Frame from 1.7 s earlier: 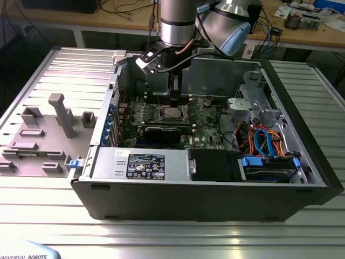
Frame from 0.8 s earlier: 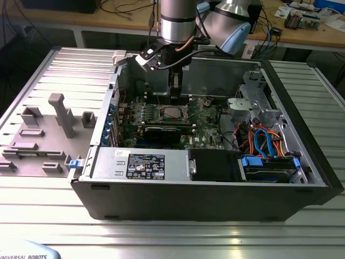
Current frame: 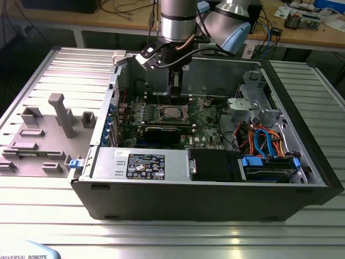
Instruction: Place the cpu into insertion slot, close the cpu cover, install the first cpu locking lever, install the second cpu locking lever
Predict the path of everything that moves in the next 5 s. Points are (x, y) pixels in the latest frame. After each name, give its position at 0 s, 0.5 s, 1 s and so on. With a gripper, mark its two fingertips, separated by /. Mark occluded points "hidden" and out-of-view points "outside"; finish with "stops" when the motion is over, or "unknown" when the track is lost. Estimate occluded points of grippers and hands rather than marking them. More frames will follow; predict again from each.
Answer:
gripper: (174, 104)/(174, 103) (174, 100)/(174, 100) (174, 98)/(174, 98) (175, 97)/(175, 97) (179, 98)/(179, 98) (181, 98)/(181, 98) stops

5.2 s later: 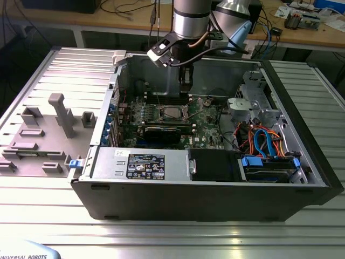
gripper: (183, 98)/(183, 98) (184, 98)/(184, 98) (185, 98)/(185, 98) (186, 98)/(186, 98) (187, 98)/(187, 98) (189, 98)/(189, 98) (190, 98)/(189, 98) (190, 98)/(190, 98) (191, 98)/(191, 98) (192, 98)/(192, 98) (194, 99)/(194, 98)

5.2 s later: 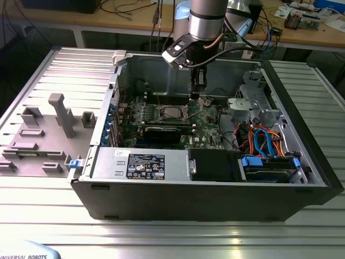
gripper: (194, 99)/(194, 98) (195, 99)/(195, 98) (195, 99)/(195, 99) (196, 99)/(196, 99) (197, 99)/(197, 99) (199, 99)/(199, 99) (203, 100)/(203, 100) stops

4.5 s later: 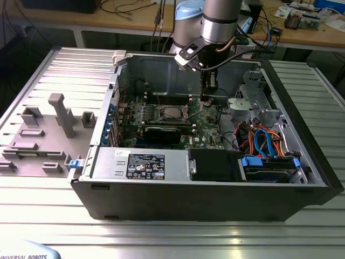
gripper: (204, 100)/(204, 100) (204, 100)/(204, 100) (205, 101)/(205, 101) (208, 102)/(208, 102) (209, 102)/(209, 102) (209, 102)/(209, 102) (209, 102)/(209, 102) (210, 103)/(210, 103) (210, 104)/(210, 104) (209, 106)/(209, 106) (206, 106)/(206, 106)

